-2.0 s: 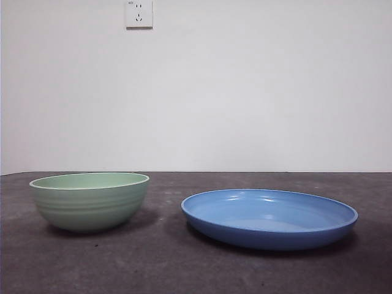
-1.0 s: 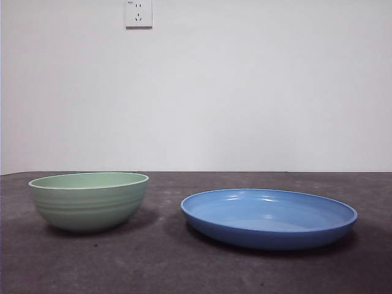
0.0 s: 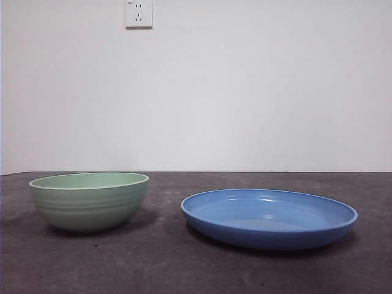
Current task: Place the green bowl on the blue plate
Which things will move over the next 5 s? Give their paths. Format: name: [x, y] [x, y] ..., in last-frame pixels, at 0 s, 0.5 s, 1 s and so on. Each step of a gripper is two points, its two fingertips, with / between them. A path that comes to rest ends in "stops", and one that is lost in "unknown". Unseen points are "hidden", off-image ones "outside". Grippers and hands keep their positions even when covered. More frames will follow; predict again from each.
left gripper: outside outside outside outside outside [0, 78]/[47, 48] [0, 126]/[52, 98] [13, 186]/[74, 161] [18, 199]/[72, 183] [39, 196]/[58, 193] [39, 194]/[49, 192]

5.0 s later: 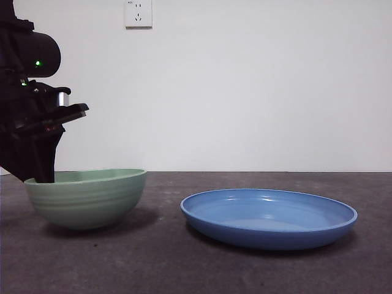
green bowl: [86, 199] [113, 152] [189, 147] [246, 167] [263, 198] stops
left gripper: [39, 194]/[48, 192] [66, 142]/[74, 140] [144, 141]/[150, 139] [197, 160]/[203, 158] [211, 187]/[218, 185] [196, 184]/[241, 178] [176, 58]/[232, 29] outside outside outside outside

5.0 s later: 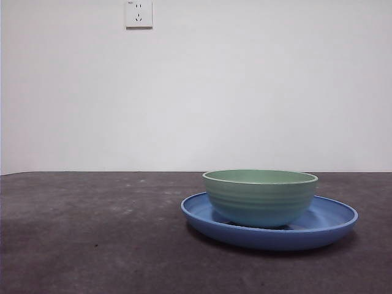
green bowl: [260, 198] [260, 198] [260, 198] [260, 198] [260, 198] [259, 197] [233, 163] [180, 153] [182, 179] [184, 195] [184, 195]
blue plate: [269, 219] [269, 219] [269, 219] [269, 219] [269, 219] [269, 219] [242, 183] [185, 174] [187, 199] [188, 214] [188, 214]
right gripper: outside outside [343, 83]/[384, 110] [327, 155]/[362, 184] [317, 202]/[343, 217] [326, 217]/[333, 220] [300, 180]/[306, 183] [249, 170]/[254, 174] [247, 192]/[256, 197] [242, 200]/[263, 212] [250, 106]/[296, 137]

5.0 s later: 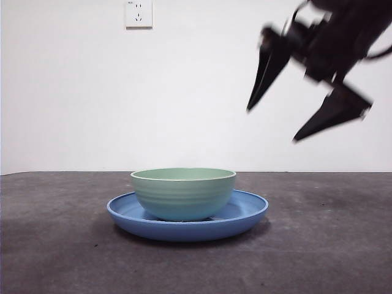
right gripper: [248, 111]/[294, 141] [300, 0]/[344, 49] outside outside outside outside outside outside outside outside outside

